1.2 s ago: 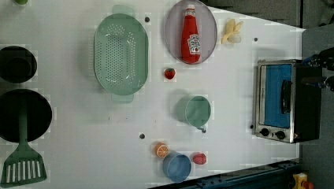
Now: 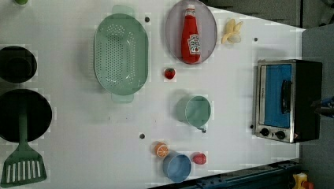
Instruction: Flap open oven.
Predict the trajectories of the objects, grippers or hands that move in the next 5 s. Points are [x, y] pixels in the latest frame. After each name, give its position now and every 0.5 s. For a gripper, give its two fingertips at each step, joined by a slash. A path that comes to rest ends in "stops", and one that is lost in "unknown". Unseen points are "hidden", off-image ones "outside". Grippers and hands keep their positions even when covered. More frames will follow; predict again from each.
blue toaster oven door: [278, 96] [278, 96] [278, 96] [278, 96] [278, 96] [278, 96] [277, 96] [272, 96] [263, 95] [250, 95] [250, 95]
black robot gripper: [315, 111]/[312, 105] [315, 110]/[313, 107] [314, 101]/[312, 103] [305, 100]/[303, 101] [296, 99]/[293, 99] [288, 98]/[285, 98] [284, 98]/[281, 98] [273, 97]/[270, 97] [254, 96]/[252, 96] [235, 96]/[233, 96] [237, 90]/[237, 91]

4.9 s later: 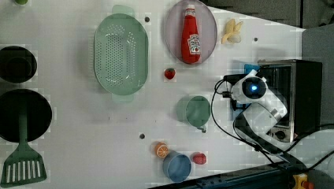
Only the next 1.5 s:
black robot gripper: [234, 93]/[234, 94] [245, 80]/[249, 83] [285, 84]/[286, 88] [317, 89]/[315, 93]

